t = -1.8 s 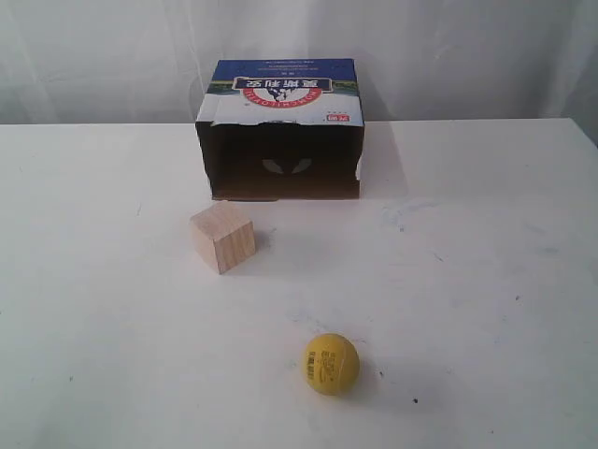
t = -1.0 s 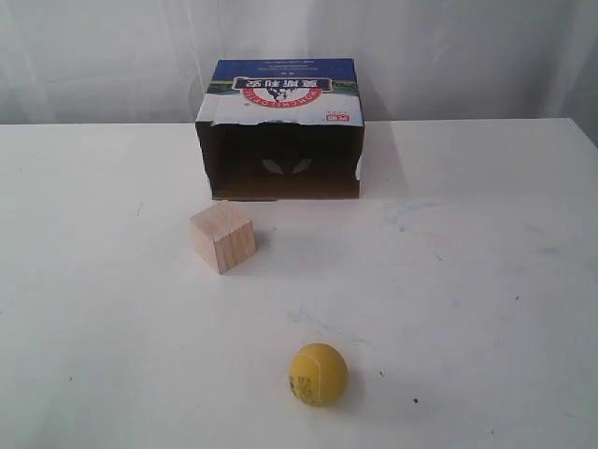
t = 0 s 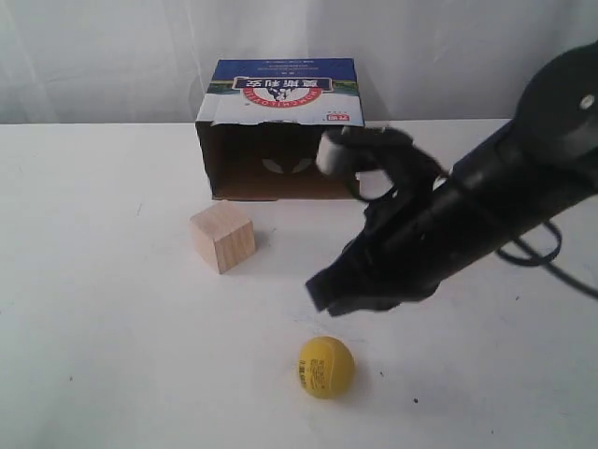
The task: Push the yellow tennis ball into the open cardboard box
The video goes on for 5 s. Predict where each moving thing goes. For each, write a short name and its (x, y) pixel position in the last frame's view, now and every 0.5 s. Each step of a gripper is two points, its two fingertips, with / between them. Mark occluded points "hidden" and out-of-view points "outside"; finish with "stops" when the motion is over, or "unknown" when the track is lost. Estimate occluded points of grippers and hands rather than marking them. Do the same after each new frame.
yellow tennis ball: (326, 367) (323, 371) (323, 371) (324, 370) (322, 372) (324, 372) (323, 369) (317, 354) (314, 346) (310, 339) (306, 332)
robot's right gripper: (328, 305)/(328, 305) (308, 344)/(313, 341) (314, 398)/(332, 382) (294, 398)/(294, 398) (287, 383)/(287, 383) (288, 363)/(288, 363) (300, 350)/(300, 350) (290, 327)/(290, 327) (275, 262)/(275, 262) (325, 240)/(325, 240) (506, 184)/(506, 184)

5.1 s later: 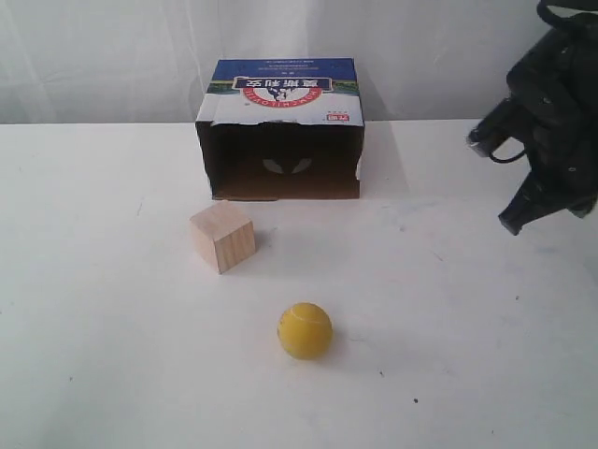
yellow tennis ball: (305, 330) (306, 314) (310, 299) (318, 286) (329, 276) (327, 264) (324, 253) (322, 248) (317, 240) (319, 237) (323, 233)
robot's right gripper: (567, 211)/(567, 211) (294, 247)/(294, 247) (282, 273)/(282, 273) (301, 259)/(301, 259) (311, 245)/(311, 245) (306, 235)/(306, 235) (299, 211)/(299, 211) (319, 243)/(319, 242) (304, 221)/(304, 221) (307, 212)/(307, 212) (312, 199)/(312, 199)

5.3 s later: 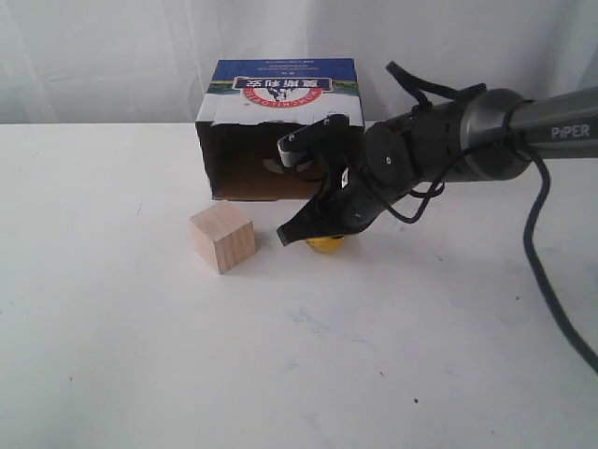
yellow tennis ball: (325, 230) (319, 215) (313, 200) (303, 190) (291, 184) (281, 179) hidden hidden (288, 119) stops
robot's right gripper: (320, 230)/(320, 230) (306, 209)/(306, 209) (303, 203)/(303, 203) (327, 263)/(327, 263) (287, 234)/(287, 234) (292, 160)/(293, 160) (271, 145)/(271, 145) (340, 218)/(340, 218) (565, 165)/(565, 165) (571, 126)/(571, 126) outside

